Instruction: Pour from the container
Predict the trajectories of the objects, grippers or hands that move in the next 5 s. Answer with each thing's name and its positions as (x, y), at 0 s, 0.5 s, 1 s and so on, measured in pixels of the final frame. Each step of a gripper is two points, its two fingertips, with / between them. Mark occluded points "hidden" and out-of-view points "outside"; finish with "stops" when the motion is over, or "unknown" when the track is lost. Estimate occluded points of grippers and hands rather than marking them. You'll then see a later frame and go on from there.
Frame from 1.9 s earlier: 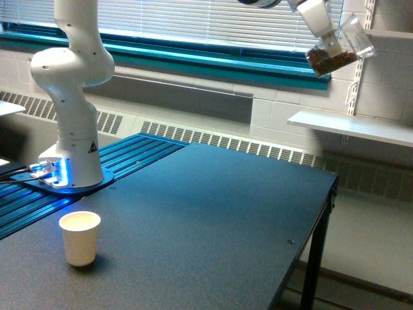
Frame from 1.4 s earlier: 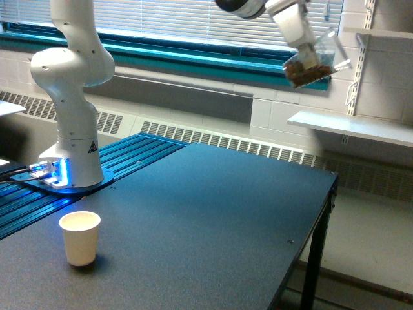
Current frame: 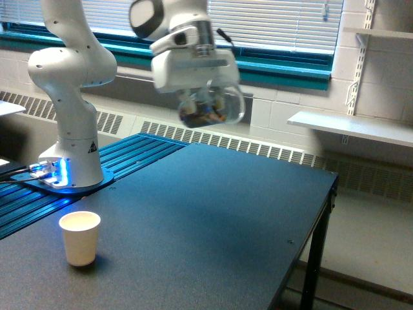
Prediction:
clear plastic cup: (212, 107) (181, 116) (152, 125) (128, 135) (111, 148) (94, 160) (81, 170) (78, 178) (79, 184) (81, 190) (85, 193)
brown almonds: (203, 115) (175, 122) (149, 130) (125, 138) (111, 149) (97, 160) (87, 169) (84, 178) (84, 184) (86, 193) (89, 197)
gripper: (207, 112)/(210, 112) (172, 120)/(175, 120) (149, 130)/(153, 129) (126, 139)/(130, 138) (113, 149)/(116, 149) (96, 158)/(100, 158) (87, 167)/(91, 166) (84, 174)/(87, 173) (87, 178)/(91, 178) (85, 185)/(89, 184) (90, 186)/(94, 186)

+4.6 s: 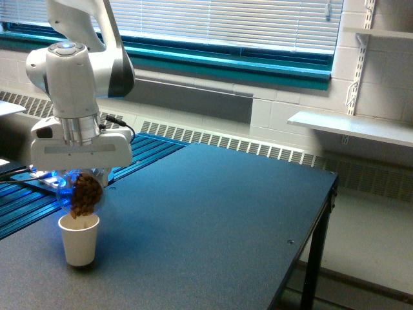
brown almonds: (86, 194) (90, 198) (89, 197) (89, 197) (90, 197) (90, 197) (88, 197) (85, 196) (85, 196) (84, 197) (83, 206)

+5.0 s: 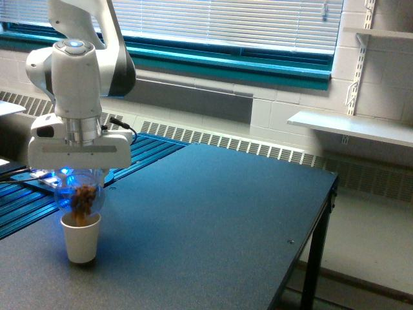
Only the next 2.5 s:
clear plastic cup: (80, 192) (81, 191) (82, 190) (83, 187) (84, 183) (88, 183)
brown almonds: (83, 206) (82, 228) (83, 235) (85, 238) stops
gripper: (83, 185)/(86, 185) (83, 186)/(87, 186) (84, 183)/(88, 183) (86, 186)/(90, 186) (84, 174)/(88, 174) (90, 177)/(93, 177)

